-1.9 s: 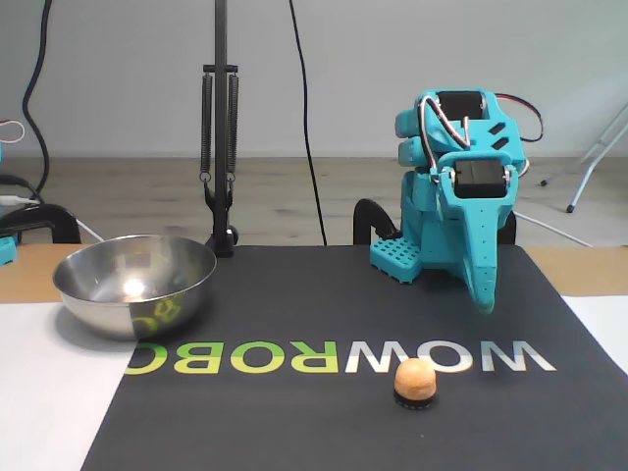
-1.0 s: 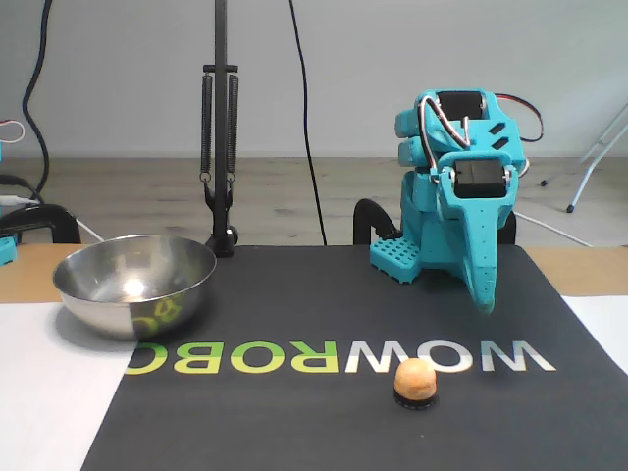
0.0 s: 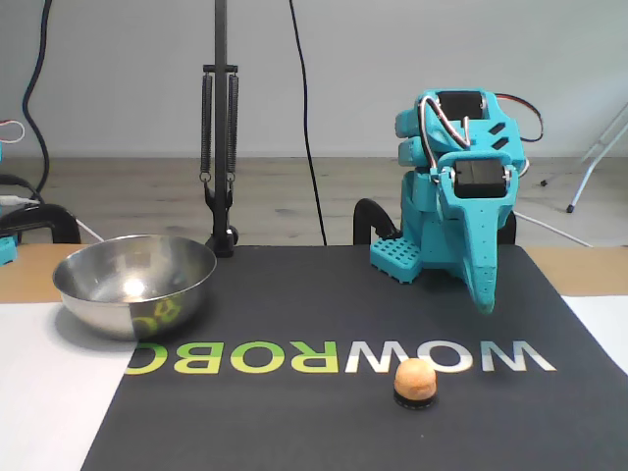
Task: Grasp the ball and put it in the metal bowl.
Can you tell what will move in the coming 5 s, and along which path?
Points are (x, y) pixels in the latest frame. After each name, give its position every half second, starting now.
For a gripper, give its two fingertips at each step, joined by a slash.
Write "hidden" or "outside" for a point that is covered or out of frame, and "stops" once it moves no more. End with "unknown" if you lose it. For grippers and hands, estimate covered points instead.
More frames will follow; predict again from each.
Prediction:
gripper: (484, 305)/(484, 305) (484, 305)/(484, 305) (484, 305)/(484, 305) (485, 301)/(485, 301) (476, 231)/(476, 231) (478, 241)/(478, 241) (473, 281)/(473, 281) (457, 281)/(457, 281) (450, 308)/(450, 308) (446, 336)/(446, 336) (428, 337)/(428, 337)

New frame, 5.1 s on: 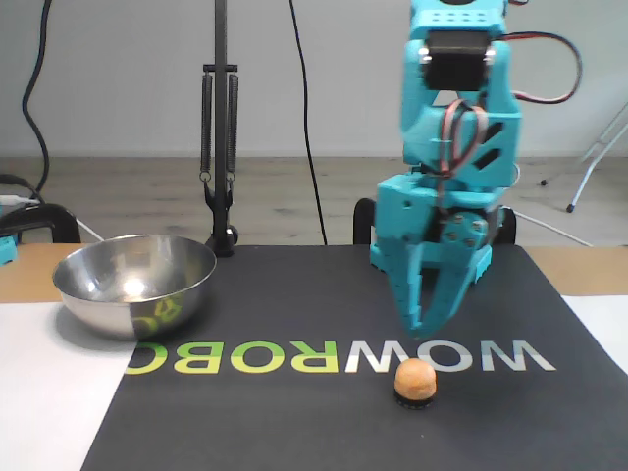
gripper: (422, 337)/(422, 337) (401, 334)/(401, 334) (395, 333)/(395, 333) (389, 332)/(389, 332) (389, 337)/(421, 347) (390, 337)/(424, 348) (390, 337)/(424, 348) (388, 340)/(464, 364) (389, 345)/(464, 369) (389, 345)/(464, 369) (397, 349)/(473, 372)

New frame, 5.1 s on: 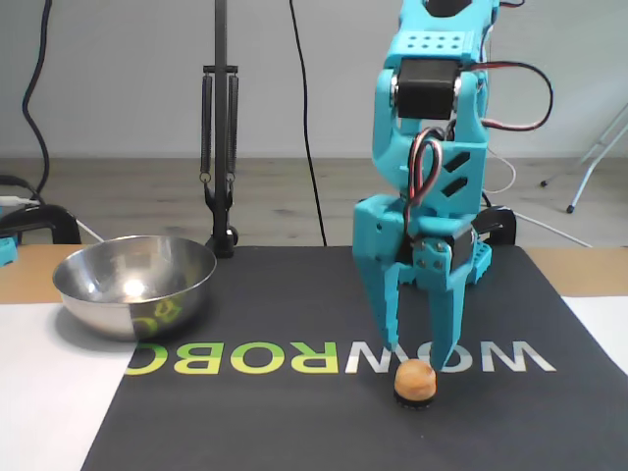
gripper: (396, 351)/(472, 375) (395, 354)/(472, 379) (395, 355)/(474, 380) (395, 355)/(474, 380) (395, 355)/(474, 380) (395, 355)/(474, 380) (395, 355)/(473, 380) (394, 360)/(473, 385) (394, 366)/(472, 392) (395, 368)/(472, 395) (393, 374)/(472, 400)

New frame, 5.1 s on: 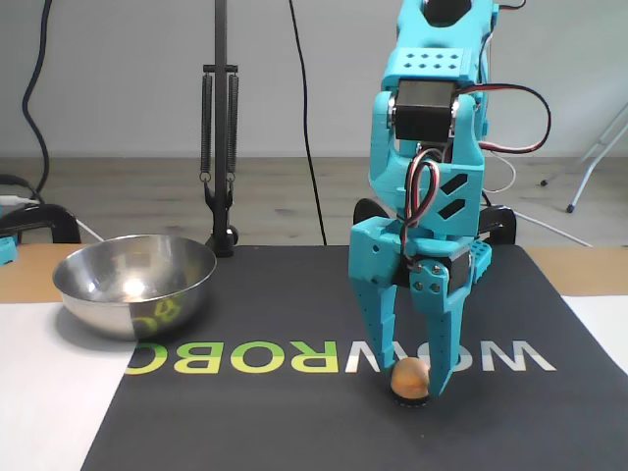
orange ball with black base: (411, 382) (411, 382) (410, 381) (404, 380) (367, 339) (298, 270) (234, 221) (187, 202) (153, 204) (141, 239) (135, 265)
gripper: (392, 376)/(471, 402) (392, 376)/(471, 402) (392, 378)/(449, 396) (391, 377)/(446, 397) (345, 341)/(385, 361) (294, 248)/(300, 253) (236, 221)/(195, 210) (192, 203)/(140, 188) (167, 200)/(115, 188) (144, 243)/(91, 237) (144, 267)/(91, 265)

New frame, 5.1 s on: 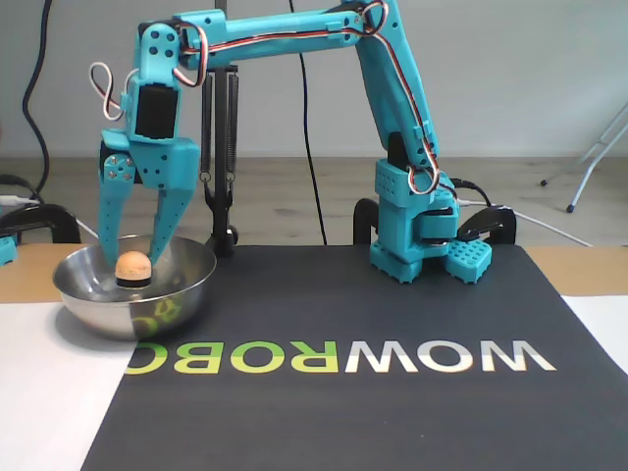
orange ball with black base: (133, 270) (132, 268) (132, 268) (143, 274) (163, 285) (170, 289) stops
gripper: (144, 267)/(92, 266) (144, 265)/(83, 263) (144, 265)/(83, 263) (144, 264)/(70, 261) (144, 263)/(63, 259) (143, 263)/(138, 263) (164, 260)/(163, 260) (235, 238)/(234, 238) (361, 264)/(360, 264) (461, 289)/(461, 290) (515, 284)/(515, 284)

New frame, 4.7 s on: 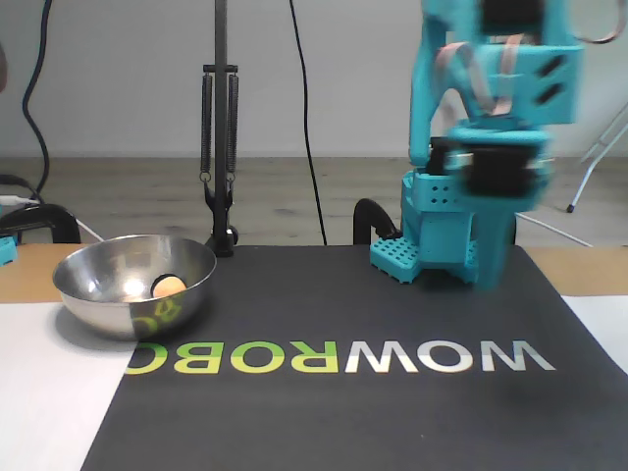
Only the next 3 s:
gripper: (482, 290)/(482, 290) (526, 295)/(527, 295) (524, 285)/(524, 285) (506, 269)/(506, 268) (487, 298)/(487, 297) (484, 304)/(484, 303) (484, 304)/(484, 303)

